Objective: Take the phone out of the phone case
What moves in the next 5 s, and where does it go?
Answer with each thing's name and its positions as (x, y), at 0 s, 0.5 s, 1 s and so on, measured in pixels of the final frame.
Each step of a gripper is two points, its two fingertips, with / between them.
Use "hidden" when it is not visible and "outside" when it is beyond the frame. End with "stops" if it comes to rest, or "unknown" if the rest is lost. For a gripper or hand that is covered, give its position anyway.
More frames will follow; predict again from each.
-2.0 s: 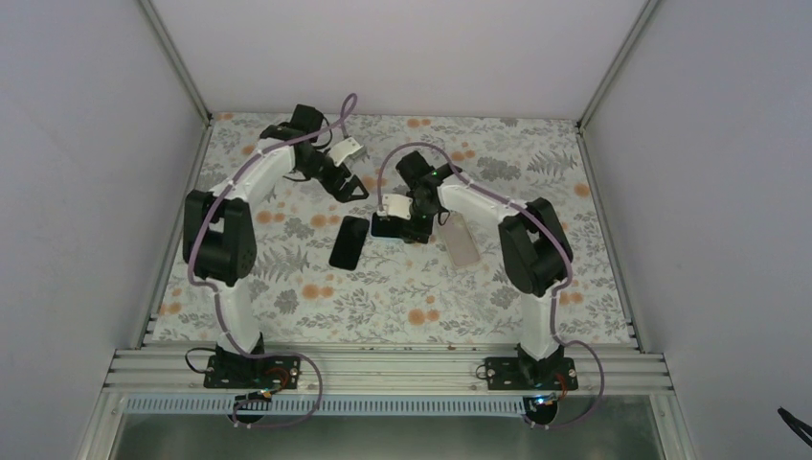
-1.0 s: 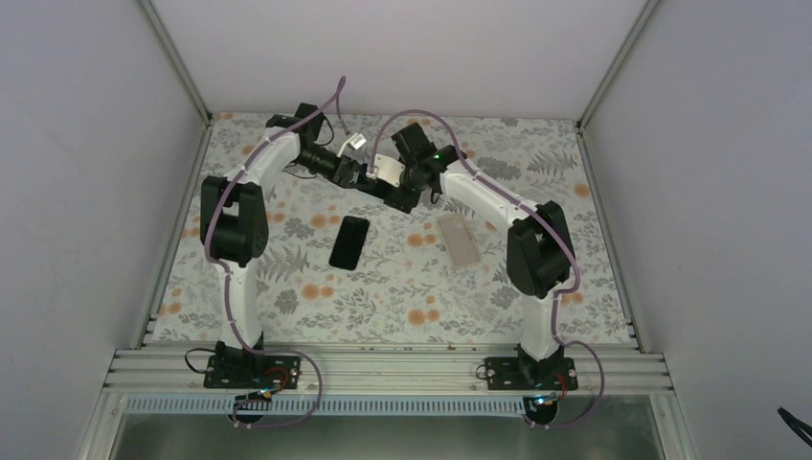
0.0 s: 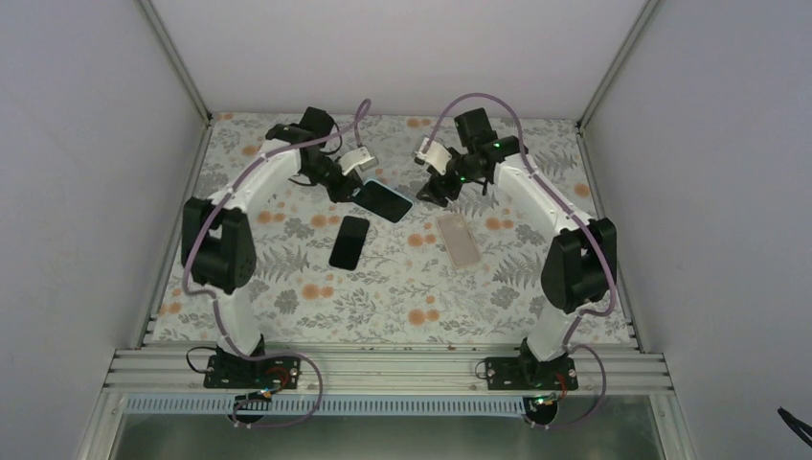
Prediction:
black phone with magenta edge: (382, 201) (387, 197) (390, 198) (388, 201) (388, 198) (387, 196) (398, 222) (395, 219) stops
light blue phone case: (382, 201) (387, 197) (390, 198) (388, 201) (388, 198) (387, 196) (398, 221) stops
robot's left gripper: (368, 196)/(369, 198) (374, 193)/(375, 196) (375, 196)/(375, 198) (374, 199)/(375, 202) (374, 200)/(374, 202) (373, 197)/(374, 200) (382, 215)/(382, 218) stops
robot's right gripper: (417, 198)/(429, 172) (424, 210)/(427, 202) (422, 210)/(427, 200) (421, 207)/(426, 198) (421, 206)/(426, 197) (420, 201)/(424, 192) (428, 182)/(434, 172) (438, 203)/(445, 188) (428, 227)/(433, 209) stops

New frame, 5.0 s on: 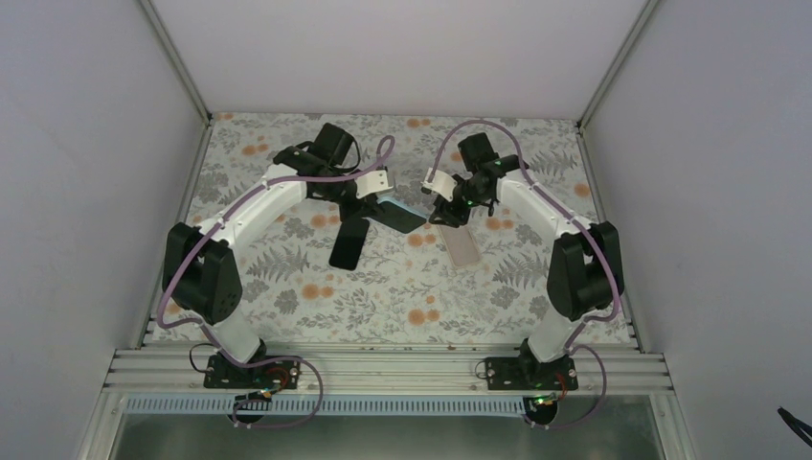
black phone with magenta edge: (396, 215) (396, 215) (396, 219) (397, 220) (398, 220) (397, 219) (395, 219) (394, 223) (393, 223) (399, 205) (420, 149)
light blue phone case: (396, 215) (396, 215) (396, 219) (397, 220) (398, 220) (397, 218) (395, 218) (394, 223) (393, 223) (399, 205) (420, 149)
robot's left gripper: (382, 211)/(383, 214) (383, 211)/(383, 214) (387, 220)/(387, 223) (383, 215)/(383, 218) (384, 216)/(385, 219) (383, 215)/(384, 218) (383, 213)/(383, 216) (384, 219)/(384, 222) (382, 219)/(382, 222) (375, 162)/(387, 192) (365, 111)/(393, 152)
robot's right gripper: (431, 221)/(437, 205) (430, 221)/(435, 205) (427, 205)/(433, 189) (438, 223)/(444, 206) (431, 228)/(436, 212) (429, 224)/(434, 208) (426, 219)/(431, 203) (420, 232)/(423, 216) (410, 231)/(409, 218) (408, 216)/(408, 214) (432, 167)/(433, 166)

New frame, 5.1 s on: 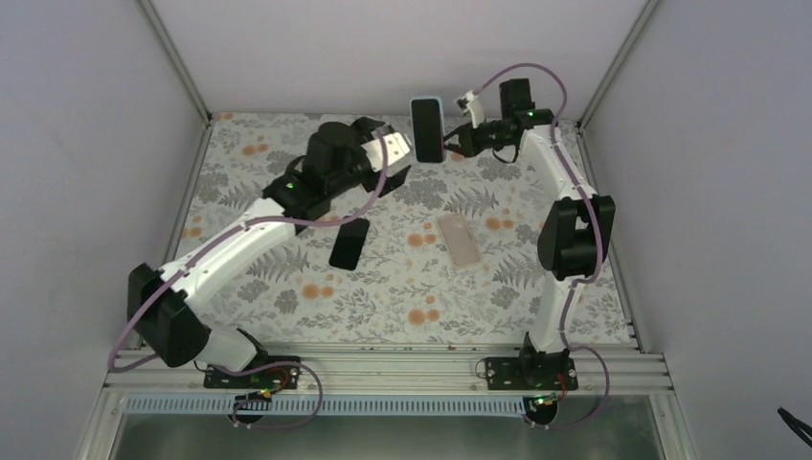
black phone with magenta edge: (428, 130) (429, 114) (421, 112) (418, 112) (416, 112) (413, 113) (411, 113) (407, 115) (403, 113) stops
light blue phone case: (428, 130) (429, 114) (421, 112) (418, 112) (416, 112) (413, 113) (411, 113) (407, 115) (403, 113) stops
robot's left gripper: (382, 124)/(407, 165) (413, 124)/(439, 160) (411, 121)/(438, 153) (407, 126)/(434, 156) (401, 123)/(429, 153) (408, 126)/(435, 157) (404, 124)/(431, 154) (400, 123)/(427, 151) (395, 126)/(420, 152) (393, 128)/(414, 150) (386, 123)/(414, 153)
robot's right gripper: (441, 143)/(442, 143) (440, 129)/(441, 129) (432, 131)/(434, 130) (429, 132)/(430, 131) (428, 131)/(429, 131) (424, 133)/(426, 132) (424, 133)/(426, 133) (422, 134)/(423, 133) (418, 135)/(419, 134) stops

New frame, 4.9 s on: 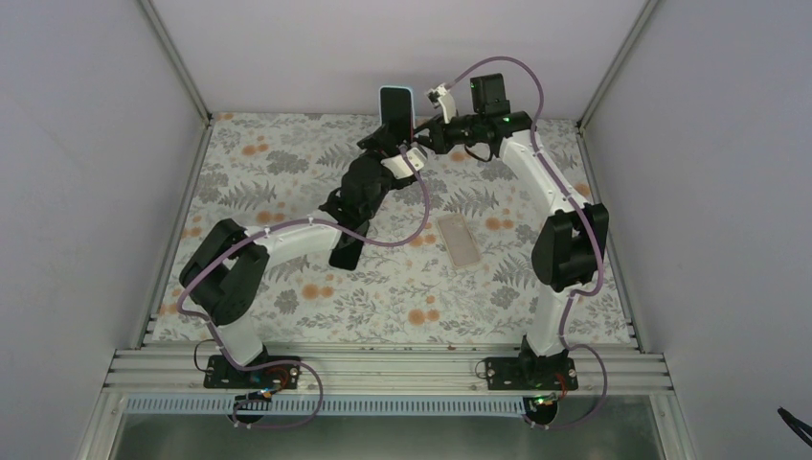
black phone with magenta edge: (397, 114) (396, 117) (399, 118) (399, 117) (396, 114) (397, 112) (398, 114) (399, 117) (402, 118) (403, 128) (371, 95)
light blue phone case: (397, 114) (396, 117) (399, 118) (399, 117) (396, 114) (397, 112) (398, 114) (399, 117) (403, 119) (407, 130) (426, 164)
robot's left gripper: (386, 123)/(413, 152) (386, 124)/(414, 155) (387, 125)/(414, 156) (389, 127)/(412, 153) (395, 126)/(409, 142) (392, 132)/(400, 145) (395, 138)/(399, 144) (400, 140)/(402, 147) (400, 140)/(401, 146) (400, 151)/(400, 156) (372, 127)/(373, 127)
robot's right gripper: (413, 135)/(414, 134) (413, 137)/(414, 137) (416, 137)/(417, 137) (415, 136)/(416, 135) (409, 131)/(410, 130) (408, 135)/(409, 133) (406, 138)/(407, 137) (406, 146)/(407, 145) (407, 148)/(408, 147) (414, 156)/(415, 154) (443, 183)/(444, 182)

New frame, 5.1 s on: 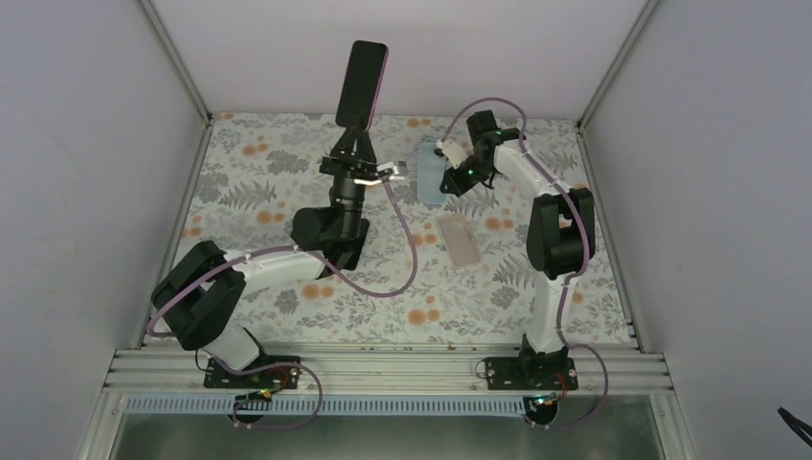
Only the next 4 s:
black phone with magenta edge: (362, 85) (349, 129) (310, 176) (294, 214) (291, 231) (300, 235) (315, 236) stops
light blue phone case: (431, 173) (431, 198) (428, 231) (417, 241) (413, 246) stops
robot's left gripper: (360, 120)/(362, 120) (359, 162)/(360, 163) (306, 197)/(306, 198) (296, 227)/(296, 228) (293, 228)/(291, 250) (309, 227)/(306, 251) (338, 227)/(335, 249) (390, 169)/(403, 203) (374, 140)/(390, 180)
robot's right gripper: (443, 190)/(444, 189) (446, 212)/(447, 211) (441, 248)/(442, 247) (433, 256)/(433, 256) (431, 254)/(434, 252) (429, 252)/(439, 245) (430, 228)/(446, 213) (443, 211)/(460, 193) (460, 189)/(481, 169)

